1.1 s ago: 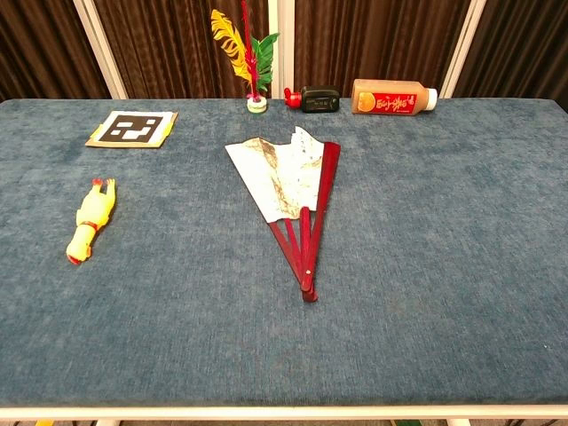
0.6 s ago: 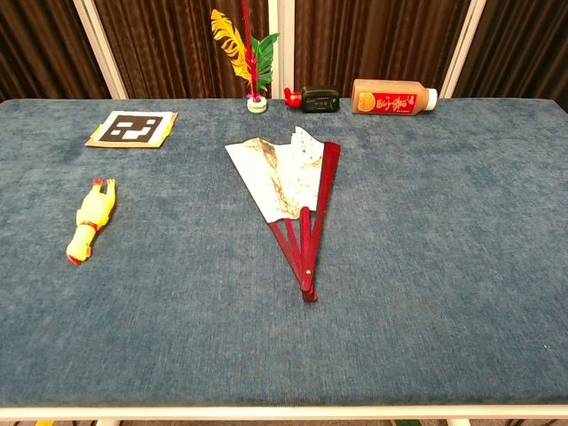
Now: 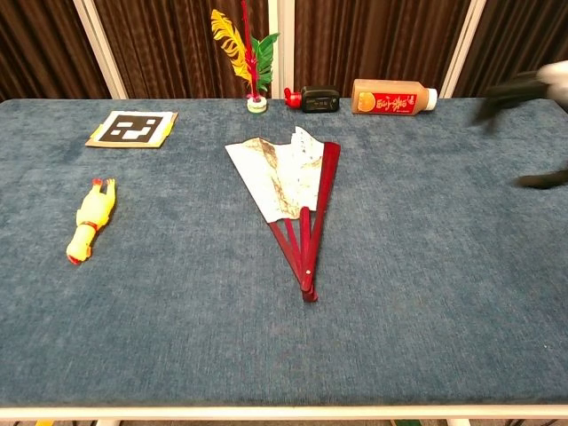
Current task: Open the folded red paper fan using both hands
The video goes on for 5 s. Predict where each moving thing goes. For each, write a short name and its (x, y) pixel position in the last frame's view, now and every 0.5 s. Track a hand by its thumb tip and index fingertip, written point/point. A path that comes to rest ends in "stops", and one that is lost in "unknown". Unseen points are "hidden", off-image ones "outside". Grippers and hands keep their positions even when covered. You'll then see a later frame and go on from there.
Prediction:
red paper folding fan: (289, 191) (289, 191) (289, 191) (278, 188) (284, 162) (315, 105) (306, 59) (270, 56) (249, 64) (254, 70) (257, 72)
left robot hand: outside outside outside outside outside outside (126, 90)/(126, 11) (222, 103)/(208, 40) (250, 112)/(233, 62) (248, 110)/(230, 71) (233, 103)/(207, 77)
right robot hand: (515, 182)/(484, 130) (375, 217)/(336, 175) (329, 218)/(306, 186) (309, 210)/(294, 192) (300, 171)/(293, 158) (307, 101)/(300, 85) (308, 42)/(302, 23) (269, 39)/(266, 21) (250, 46)/(246, 27) (251, 51)/(248, 32) (257, 46)/(257, 25)

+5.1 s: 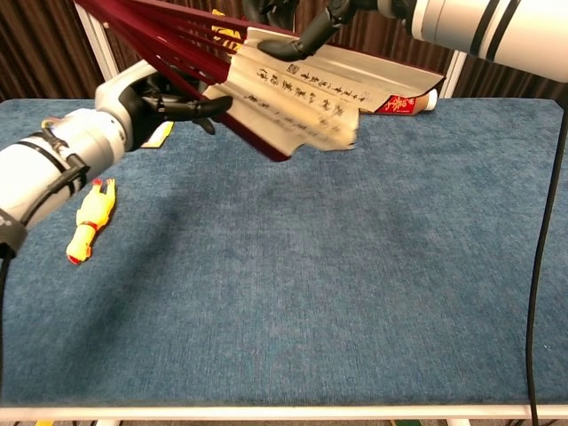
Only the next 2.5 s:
red paper folding fan: (257, 73) (282, 88) (301, 71) (320, 76) (306, 126) (332, 166)
left robot hand: (231, 102)/(204, 78) (169, 113)/(153, 78) (133, 100)/(117, 74) (134, 109)/(125, 85) (151, 159)/(166, 91) (151, 185)/(180, 87)
right robot hand: (258, 45)/(258, 24) (308, 44)/(305, 22) (352, 37)/(349, 17) (386, 50)/(382, 31) (409, 110)/(400, 91) (460, 186)/(413, 109)

